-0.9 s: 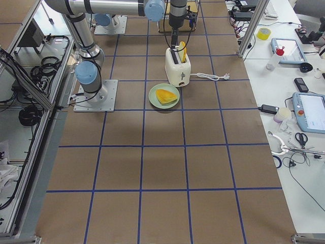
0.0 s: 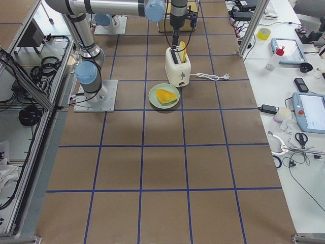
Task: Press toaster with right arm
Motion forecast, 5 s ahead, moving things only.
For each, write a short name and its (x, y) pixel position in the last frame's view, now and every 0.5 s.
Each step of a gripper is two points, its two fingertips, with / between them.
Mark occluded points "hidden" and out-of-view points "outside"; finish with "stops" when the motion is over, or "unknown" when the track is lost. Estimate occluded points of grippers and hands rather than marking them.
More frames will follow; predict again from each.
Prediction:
robot gripper: (174, 48)/(175, 48) (174, 49)/(175, 49) (176, 52)/(177, 52) (178, 54)/(179, 54) (180, 59)/(181, 59) (183, 64)/(184, 64) (183, 71)/(184, 71) (183, 77)/(184, 77) (182, 80)/(183, 80) (183, 81)/(184, 81) (183, 82)/(184, 82)

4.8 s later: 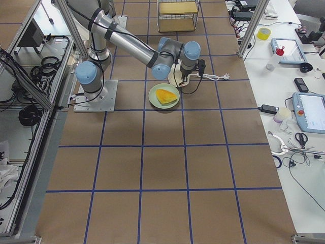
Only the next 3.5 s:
robot gripper: (183, 82)/(184, 82) (183, 83)/(184, 83) (183, 83)/(184, 83) (183, 83)/(184, 83) (181, 80)/(182, 80) (179, 76)/(180, 76) (176, 65)/(177, 65) (173, 52)/(174, 52)

